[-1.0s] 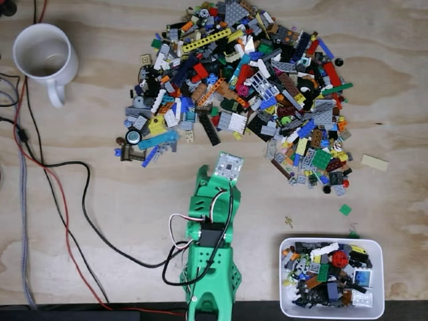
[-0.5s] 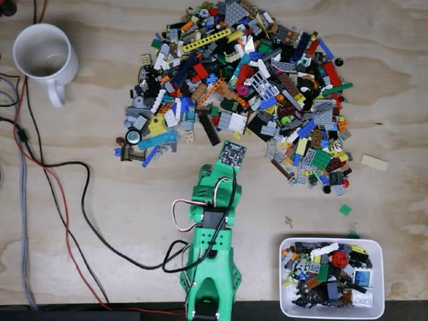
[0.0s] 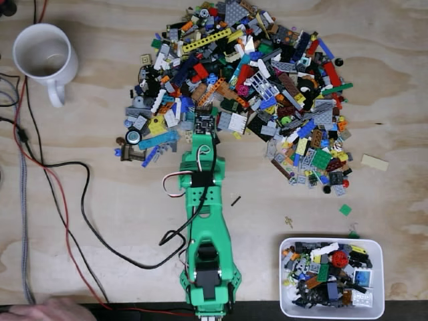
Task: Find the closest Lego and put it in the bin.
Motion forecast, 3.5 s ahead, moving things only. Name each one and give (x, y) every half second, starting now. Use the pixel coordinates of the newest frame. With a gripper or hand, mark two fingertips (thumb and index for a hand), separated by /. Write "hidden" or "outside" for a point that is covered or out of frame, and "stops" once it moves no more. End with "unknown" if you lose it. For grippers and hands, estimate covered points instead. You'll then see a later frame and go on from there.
small tan Lego plate: (189, 136) hidden hidden hidden hidden hidden hidden (317, 259)
human hand: (1, 317)/(11, 308) (1, 307)/(11, 296) (1, 296)/(12, 284) outside outside outside outside outside
gripper: (209, 161)/(196, 159) (200, 151)/(188, 151) (197, 143)/(189, 143) (216, 136)/(210, 135) (308, 213)/(304, 208) (327, 281)/(325, 270) (299, 207)/(289, 195) (224, 176)/(211, 172)

